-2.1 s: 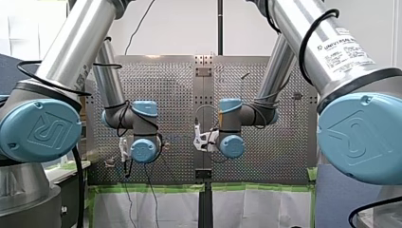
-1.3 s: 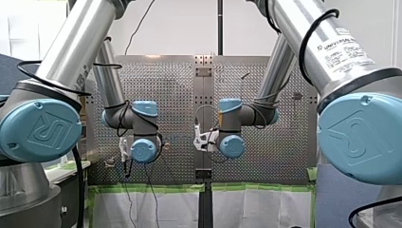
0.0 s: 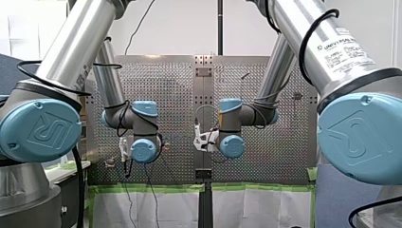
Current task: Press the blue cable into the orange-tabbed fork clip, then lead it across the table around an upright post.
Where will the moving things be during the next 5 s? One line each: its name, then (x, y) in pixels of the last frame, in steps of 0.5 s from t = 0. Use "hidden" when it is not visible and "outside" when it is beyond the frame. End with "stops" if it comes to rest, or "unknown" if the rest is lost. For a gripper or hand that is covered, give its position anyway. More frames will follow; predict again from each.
robot's left gripper: (158, 139) (158, 139) (157, 148) (157, 148) (157, 148) (158, 146) (155, 133) (144, 133) (139, 139) (137, 145) (138, 152)
robot's right gripper: (216, 134) (216, 134) (215, 134) (215, 134) (206, 146) (212, 156) (209, 130) (201, 130) (194, 137) (191, 151) (194, 169)

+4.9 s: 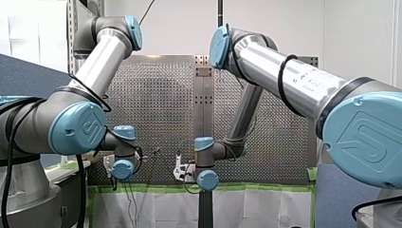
robot's left gripper: (138, 151) (134, 164) (136, 178) (137, 171) (138, 171) (139, 166) (139, 150) (139, 154) (139, 157) (141, 155) (142, 151)
robot's right gripper: (193, 165) (194, 168) (194, 163) (195, 159) (199, 158) (198, 157) (198, 157) (199, 158) (199, 157) (197, 155) (201, 154)

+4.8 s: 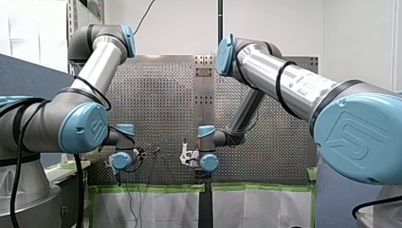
robot's left gripper: (141, 153) (142, 152) (142, 150) (142, 148) (140, 151) (140, 160) (144, 155) (147, 160) (148, 157) (150, 151) (148, 151)
robot's right gripper: (199, 154) (204, 153) (206, 150) stops

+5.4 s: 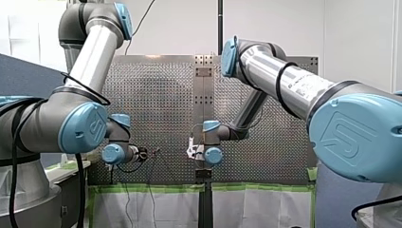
robot's left gripper: (146, 154) (145, 154) (151, 154) (161, 147) (169, 146) (169, 151) stops

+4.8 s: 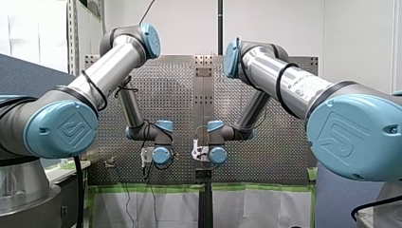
blue cable: (140, 193) (140, 193) (140, 193) (142, 189) (143, 186) (144, 182) (147, 173) (150, 165) (152, 162) (153, 159) (155, 158)
robot's left gripper: (170, 153) (169, 152) (170, 152) (175, 144) (176, 132) (176, 119) (178, 95) (180, 77) (182, 71) (187, 59) (197, 64)
robot's right gripper: (211, 151) (211, 152) (211, 152) (213, 145) (215, 128) (214, 111) (216, 93) (218, 82) (224, 66) (231, 56) (238, 57)

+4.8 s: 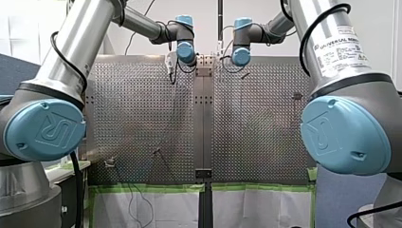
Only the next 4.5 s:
blue cable: (155, 158) (156, 158) (158, 152) (161, 156) (164, 157) (165, 157) (166, 158) stops
robot's left gripper: (193, 61) (203, 64) (208, 52) (220, 61) (225, 67) (225, 71) (224, 77) (226, 87) (227, 91) (228, 90)
robot's right gripper: (236, 56) (244, 56) (250, 55) (259, 57) (266, 58) (273, 63) (280, 67) (283, 74) (280, 88) (275, 105)

